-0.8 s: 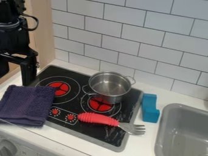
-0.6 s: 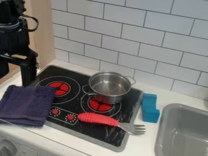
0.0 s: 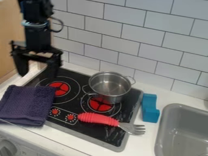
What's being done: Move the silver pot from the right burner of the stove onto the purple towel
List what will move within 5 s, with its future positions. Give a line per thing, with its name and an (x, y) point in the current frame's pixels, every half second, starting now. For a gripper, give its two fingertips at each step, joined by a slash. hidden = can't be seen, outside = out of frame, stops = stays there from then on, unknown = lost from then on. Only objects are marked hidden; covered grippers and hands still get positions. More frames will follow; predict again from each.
silver pot: (110, 87) (110, 87) (110, 87) (110, 87) (111, 88) (113, 87) (110, 84) (86, 71) (61, 72) (38, 81) (30, 92)
black robot gripper: (22, 76)/(51, 80) (47, 74)/(73, 78) (62, 78)/(83, 82) (76, 83)/(93, 86) (89, 85)/(97, 87) (90, 84)/(97, 86) (89, 79)/(95, 81) (64, 69)/(70, 71) (38, 70)/(43, 73) (13, 78)/(20, 80) (6, 89)/(13, 91)

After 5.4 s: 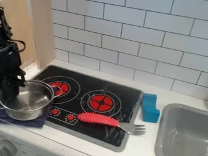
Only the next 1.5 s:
black robot gripper: (4, 98)/(10, 101) (1, 96)/(15, 99) (0, 86)/(16, 91) (0, 67)/(15, 72)

